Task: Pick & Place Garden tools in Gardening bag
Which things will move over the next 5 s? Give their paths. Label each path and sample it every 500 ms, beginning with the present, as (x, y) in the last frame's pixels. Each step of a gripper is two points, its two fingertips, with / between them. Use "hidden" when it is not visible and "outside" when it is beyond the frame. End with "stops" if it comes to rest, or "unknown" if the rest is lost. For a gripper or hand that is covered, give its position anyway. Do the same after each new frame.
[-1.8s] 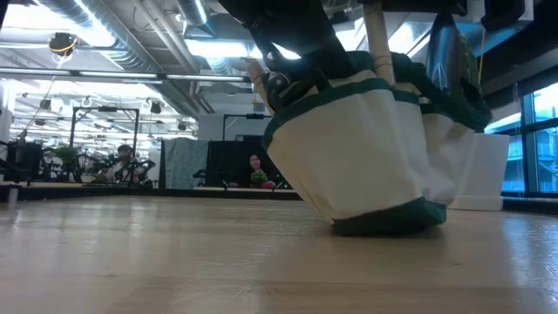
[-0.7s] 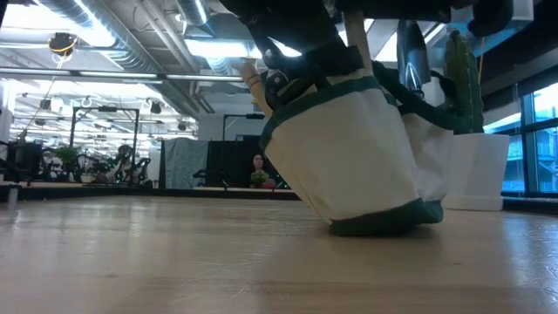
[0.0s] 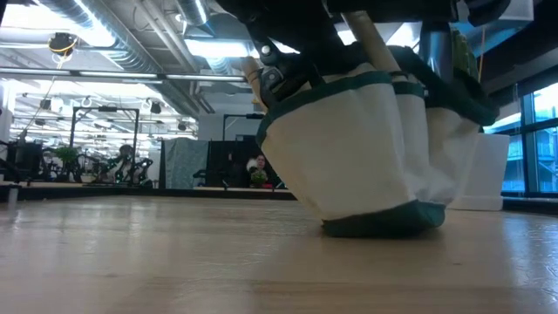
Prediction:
hand rake with wooden handle: (367, 35) (363, 38) (361, 39) (367, 39) (371, 46) (373, 51) (376, 55) stops
robot's left gripper: (349, 69)/(350, 69) (349, 69)/(349, 69) (347, 71)/(347, 71) (355, 56)/(355, 56) stops
robot's right gripper: (332, 8)/(353, 18) outside outside outside (336, 10)/(345, 14) (350, 44)/(355, 46) (378, 39)/(380, 41) outside outside outside/(350, 6) (345, 7)/(345, 8)

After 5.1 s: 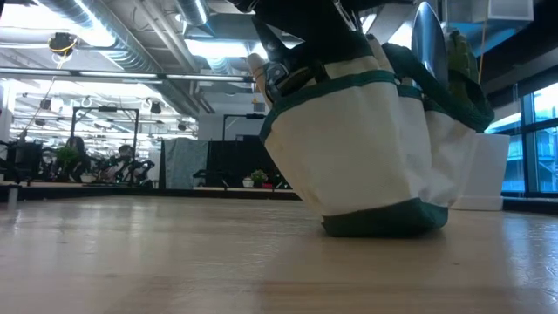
hand rake with wooden handle: (377, 58) (385, 75) (389, 78) (394, 82) (398, 85) stops
robot's left gripper: (355, 53)/(355, 53) (355, 53)/(355, 53) (355, 54)/(355, 54) (355, 55)/(355, 55) (354, 53)/(354, 53) (355, 53)/(355, 53) (368, 36)/(373, 35) outside outside outside outside
robot's right gripper: (346, 8)/(346, 8) (367, 32)/(367, 32) (391, 55)/(391, 55) (403, 61)/(404, 62) (415, 28)/(413, 40) outside outside outside outside outside outside

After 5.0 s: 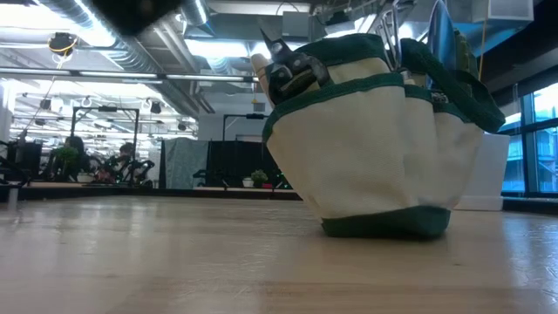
canvas gardening bag with green trim: (378, 139) (378, 139) (378, 139) (394, 134) (404, 133) (412, 132) stops
hand rake with wooden handle: (400, 85) (400, 85) (400, 85) (434, 76) (462, 71) (486, 67) stops
robot's left gripper: outside (185, 91)/(181, 87) (232, 131)/(232, 131) (306, 150)/(305, 150) (335, 118)/(335, 118) (336, 124)/(336, 124) (326, 152)/(326, 152) (292, 159)/(292, 159) (245, 85)/(245, 85) (245, 100)/(245, 99) (245, 78)/(245, 78)
robot's right gripper: outside outside (495, 170)/(496, 184) (467, 162)/(469, 175) (429, 157)/(434, 168) (403, 158)/(407, 167) (416, 170)/(419, 180) (426, 147)/(426, 159) (441, 101)/(436, 116) (507, 52)/(482, 85) (539, 14)/(508, 51)

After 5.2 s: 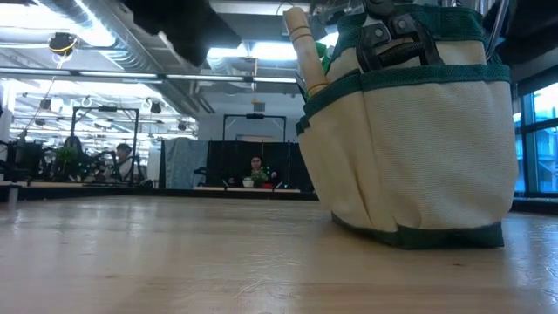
robot's left gripper: (240, 45)/(240, 44) (243, 17)/(243, 17) outside outside (245, 7)/(245, 7) (266, 54)/(265, 54) (270, 62)/(270, 62) (261, 68)/(261, 67) (256, 64)/(256, 64) (255, 61)/(254, 61) (253, 57)/(253, 57)
robot's right gripper: outside/(516, 36) outside/(530, 19) outside outside outside (465, 46)/(439, 61) (428, 59)/(414, 69) (439, 64)/(426, 77) (450, 73)/(435, 83) (447, 73)/(433, 83) (440, 77)/(430, 90)

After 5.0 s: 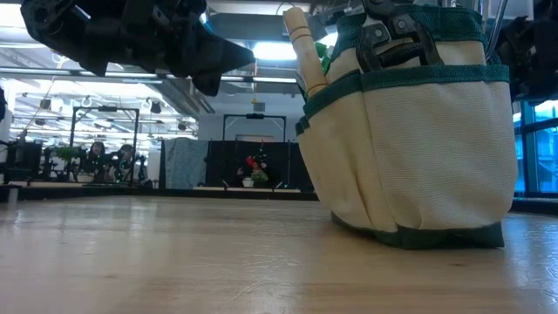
robot's left gripper: (253, 57)/(253, 57) (247, 44)/(247, 44) (188, 3)/(187, 2) (146, 21)/(146, 21) (144, 38)/(144, 38) (146, 79)/(146, 79) (150, 111)/(150, 111) (150, 118)/(150, 118) stops

